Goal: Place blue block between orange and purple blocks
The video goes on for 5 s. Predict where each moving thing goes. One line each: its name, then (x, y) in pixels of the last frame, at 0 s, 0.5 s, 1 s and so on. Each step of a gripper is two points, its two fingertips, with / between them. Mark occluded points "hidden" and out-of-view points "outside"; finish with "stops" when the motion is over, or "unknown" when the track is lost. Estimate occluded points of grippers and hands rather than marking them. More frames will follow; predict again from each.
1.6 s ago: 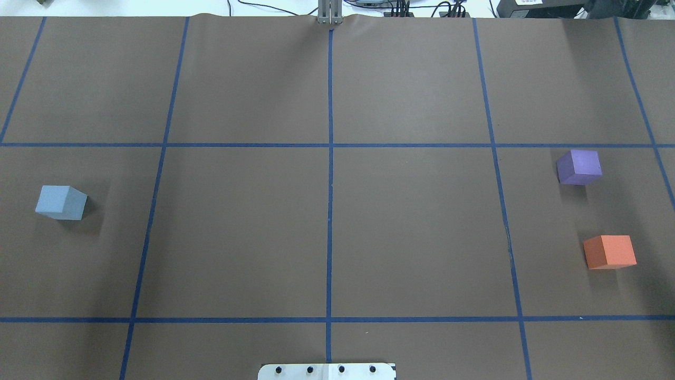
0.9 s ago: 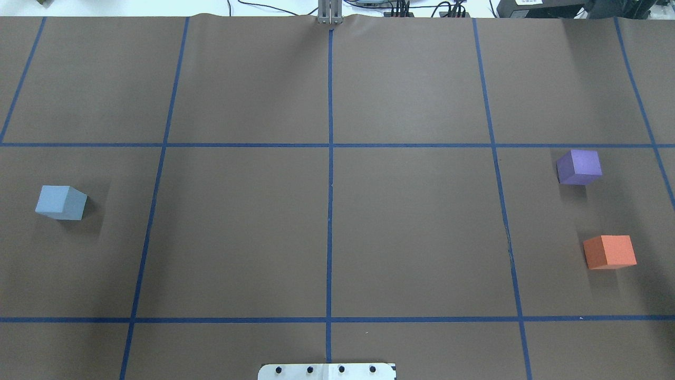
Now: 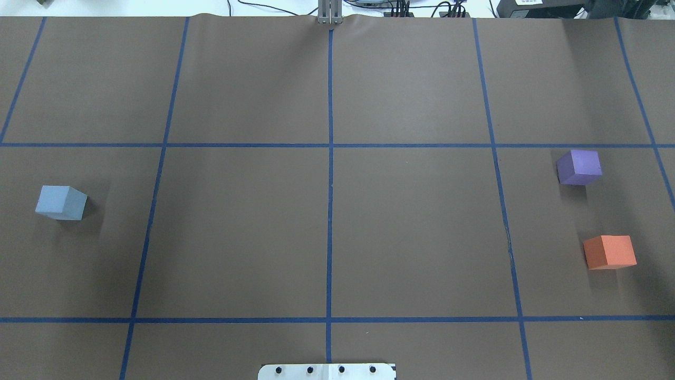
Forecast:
light blue block: (61, 203) (61, 203) (61, 203) (64, 202) (112, 180) (200, 167) (259, 185) (319, 202) (336, 207) stops
robot's left gripper: outside (16, 184)/(55, 186) (35, 201)/(74, 203) (51, 205)/(76, 207) (93, 177)/(116, 179) (197, 173)/(223, 171) (290, 212)/(313, 211) (322, 215)/(346, 213) (312, 194)/(354, 192) (214, 162)/(258, 166) (68, 133)/(110, 146)
robot's right gripper: outside outside outside outside outside outside outside outside outside (611, 150)/(652, 149) (453, 174)/(496, 176)

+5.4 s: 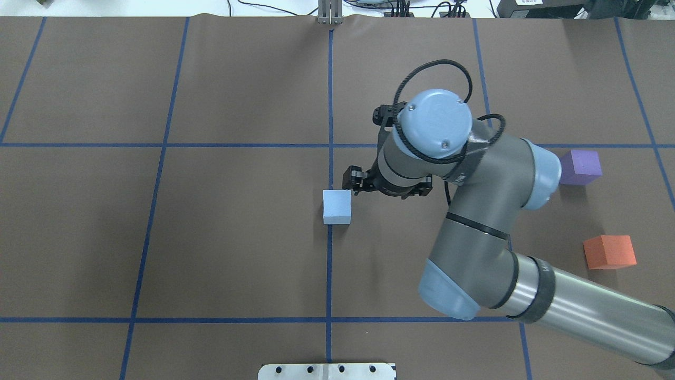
light blue block: (336, 207) (336, 207) (336, 207) (341, 205) (379, 184) (454, 157) (554, 166) (603, 190) (602, 201) (596, 207) (596, 207)
robot's right gripper: (359, 191)/(402, 195) (319, 197)/(361, 198) (320, 209)/(359, 208) (328, 212)/(354, 211) (352, 190)/(376, 190) (441, 156)/(466, 155) (544, 167)/(569, 165) (592, 196)/(617, 196) (588, 206)/(611, 207) (578, 208)/(615, 207) (607, 193)/(646, 191)

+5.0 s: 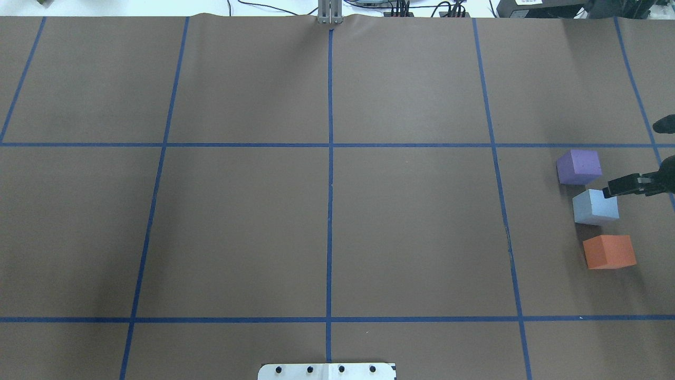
robot's right gripper: (606, 194)/(644, 191) outside outside outside outside outside outside outside stops

